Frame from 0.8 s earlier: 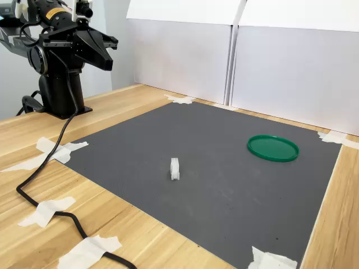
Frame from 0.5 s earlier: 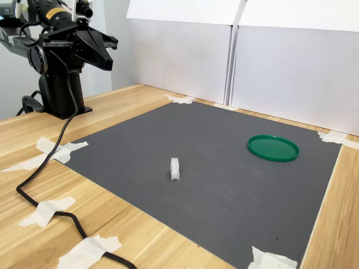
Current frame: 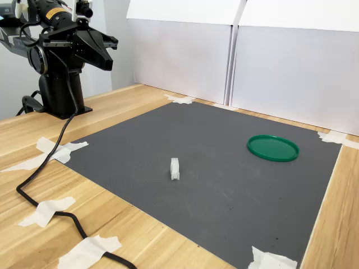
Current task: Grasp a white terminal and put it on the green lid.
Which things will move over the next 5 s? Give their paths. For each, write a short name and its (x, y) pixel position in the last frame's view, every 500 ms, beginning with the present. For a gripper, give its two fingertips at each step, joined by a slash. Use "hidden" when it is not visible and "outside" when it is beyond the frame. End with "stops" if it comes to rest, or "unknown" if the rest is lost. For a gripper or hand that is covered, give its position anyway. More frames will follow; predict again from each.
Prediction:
gripper: (109, 66)/(109, 66) (109, 66)/(109, 66) (109, 66)/(109, 66) (111, 58)/(111, 58) (117, 39)/(117, 39) (136, 65)/(132, 66) (162, 83)/(140, 92) (177, 120)/(156, 134) (177, 150)/(157, 169) (185, 160)/(166, 180) (182, 165)/(167, 183)

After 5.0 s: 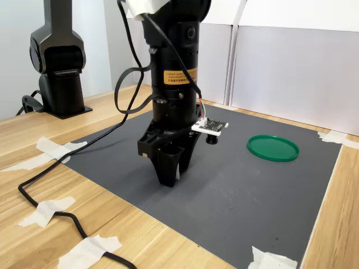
white terminal: (175, 169) hidden hidden (268, 127) (268, 135) (270, 142) stops
gripper: (182, 165)/(167, 183) (180, 168)/(171, 178) (199, 153)/(191, 163) (259, 118)/(260, 126) (268, 138)/(269, 147) (269, 140)/(270, 149) (273, 137)/(274, 154) (292, 84)/(295, 94) outside outside (116, 57)/(116, 57)

